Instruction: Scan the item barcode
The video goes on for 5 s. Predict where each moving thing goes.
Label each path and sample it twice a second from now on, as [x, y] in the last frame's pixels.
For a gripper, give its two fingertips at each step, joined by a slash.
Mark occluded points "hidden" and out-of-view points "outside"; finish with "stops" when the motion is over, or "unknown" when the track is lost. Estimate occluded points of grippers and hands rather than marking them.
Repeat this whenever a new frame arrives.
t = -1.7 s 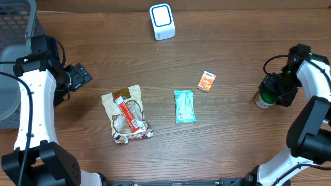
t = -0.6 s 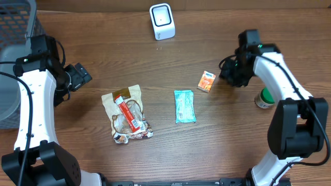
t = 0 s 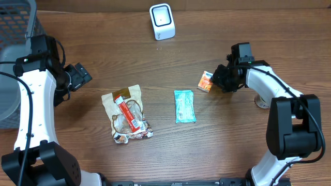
small orange packet: [206, 82] [204, 83] [215, 82] hidden hidden hidden hidden [221, 99] [222, 98] [221, 96] [219, 95]
robot's right gripper: [212, 80]/[217, 83] [210, 83]/[210, 84] [218, 83]/[218, 83] [232, 83]/[232, 83] [226, 90]/[226, 90] [225, 93]/[225, 93] [220, 97]/[227, 94] [210, 97]/[229, 91] [218, 101]/[232, 101] [215, 98]/[226, 99] [212, 96]/[225, 97]

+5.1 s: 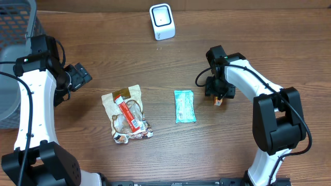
robot's right gripper: [211, 95]/[225, 96] [214, 71]/[237, 74] [229, 71]/[256, 77] [229, 70]/[256, 77] [229, 70]/[256, 77] [229, 70]/[256, 77] [229, 70]/[256, 77] [229, 70]/[256, 77] [229, 70]/[256, 77] [229, 70]/[256, 77] [227, 49]/[253, 57]

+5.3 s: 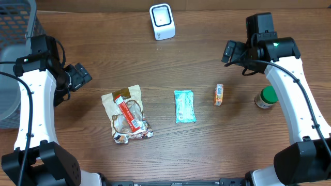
small orange packet: [219, 95] [219, 95] [219, 95] [219, 95] [218, 95] [217, 95] [215, 94] [214, 94] [213, 94] [209, 93] [206, 93]
robot's right gripper: [227, 55]/[254, 62] [242, 68]/[242, 68] [243, 77]/[243, 77] [239, 78]/[239, 78] [230, 92]/[231, 92] [223, 97]/[224, 97] [219, 95]/[221, 96] [218, 94]/[220, 94] [218, 93]/[220, 94] [218, 92]/[220, 93] [216, 90]/[220, 92]

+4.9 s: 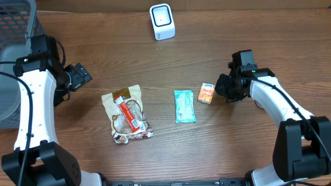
small orange packet: [206, 93] [206, 93] [206, 93] [206, 93] [204, 94] [205, 96] [206, 93] [210, 83] [224, 20] hidden hidden
robot's right gripper: [216, 90]/[220, 92] [214, 90]/[218, 92] [213, 90]/[217, 92] [212, 90]/[216, 91] [208, 93]/[212, 94] [209, 95]/[213, 96] [209, 96]/[211, 97] [214, 84]/[214, 84] [238, 14]/[238, 14] outside [170, 2]/[170, 2]

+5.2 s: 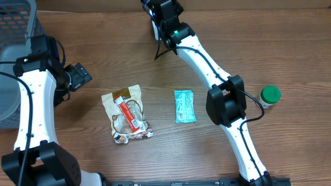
small orange packet: hidden hidden hidden [249, 8] [257, 74] [248, 103] stops
teal wipes packet: [185, 106] [185, 106] [185, 106] [185, 106] [185, 106] [185, 106] [185, 106] [179, 109] stops
robot's right gripper: [168, 1]/[168, 1] [167, 7]/[167, 7] [173, 7]/[173, 7] [245, 1]/[245, 1] [261, 70]/[262, 70] [246, 83]/[258, 85] [211, 87]/[220, 89] [185, 116]/[193, 118] [173, 127]/[180, 128] [179, 109]/[190, 111] [183, 111]/[194, 113]

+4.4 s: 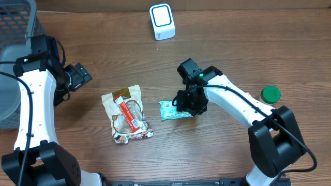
teal wipes packet: [176, 110] [177, 109] [177, 108] [177, 108] [176, 107] [175, 103] [173, 100] [170, 100] [164, 97] [165, 91] [167, 86]
robot's left gripper: [65, 98]/[86, 81] [65, 98]/[86, 81] [65, 98]/[86, 81] [65, 98]/[86, 81] [65, 98]/[86, 81] [65, 98]/[86, 81] [65, 98]/[86, 81] [85, 91]/[105, 74] [141, 84]/[161, 82] [150, 87]/[168, 87] [152, 88]/[165, 88]
robot's right gripper: [178, 111]/[189, 112] [183, 112]/[194, 113] [182, 107]/[193, 109] [186, 107]/[197, 110] [186, 108]/[186, 108] [187, 100]/[187, 100] [187, 97]/[187, 97] [184, 97]/[184, 97] [175, 94]/[175, 94] [177, 86]/[177, 86] [178, 81]/[178, 82]

